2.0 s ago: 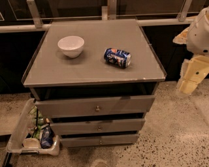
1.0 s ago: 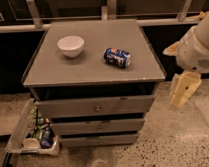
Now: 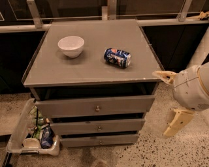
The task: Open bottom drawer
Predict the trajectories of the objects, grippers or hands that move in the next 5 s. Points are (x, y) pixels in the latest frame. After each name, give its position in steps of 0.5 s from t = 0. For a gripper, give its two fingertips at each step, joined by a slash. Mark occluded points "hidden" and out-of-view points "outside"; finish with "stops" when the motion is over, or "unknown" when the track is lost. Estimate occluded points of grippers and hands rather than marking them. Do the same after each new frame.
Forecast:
robot gripper with yellow fingers: (153, 73)/(166, 136) (150, 79)/(160, 139) (143, 93)/(151, 146) (141, 106)/(146, 154) (138, 112)/(144, 158) (137, 115)/(142, 160) (136, 121)/(139, 163) (134, 124)/(137, 163) (134, 122)/(135, 159) (133, 120)/(133, 156) (130, 122)/(132, 157)

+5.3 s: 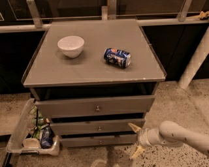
robot gripper with yellow fingers: (128, 124)/(131, 159) (127, 126)/(131, 160) (126, 130)/(129, 162) (125, 132)/(128, 163) (123, 134)/(126, 164) (122, 134)/(124, 162) (122, 132)/(123, 160) (123, 131)/(122, 158) (123, 131)/(121, 157) (123, 131)/(120, 157) (123, 132)/(119, 156)

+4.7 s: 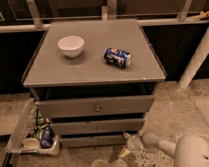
robot gripper with yellow fingers: (123, 131)/(119, 157) (124, 131)/(118, 155) (124, 130)/(117, 151) (123, 131)/(116, 150) (121, 132)/(116, 144) (119, 134)/(116, 142) (118, 137)/(117, 145) (118, 137)/(117, 145) (118, 136)/(116, 146) (118, 135)/(116, 148) (121, 132)/(118, 154)

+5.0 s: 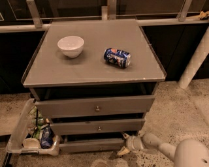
gray drawer with metal knob: (99, 143) (99, 145) (99, 146) (99, 147) (99, 147) (99, 147) (99, 147) (99, 148) (99, 149) stops
robot gripper with yellow fingers: (121, 132)/(118, 154) (121, 137)/(117, 152) (122, 142)/(120, 151) (123, 143)/(121, 151) (123, 143)/(121, 151) (124, 141)/(121, 153) (125, 136)/(122, 162) (126, 139)/(121, 160) (124, 144)/(121, 157) stops

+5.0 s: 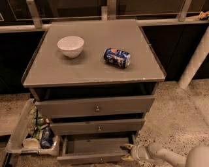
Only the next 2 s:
robot gripper with yellow fingers: (124, 145)/(121, 158) (125, 144)/(122, 162) (125, 144)/(122, 166) (123, 148)/(121, 163) (122, 150)/(121, 166)

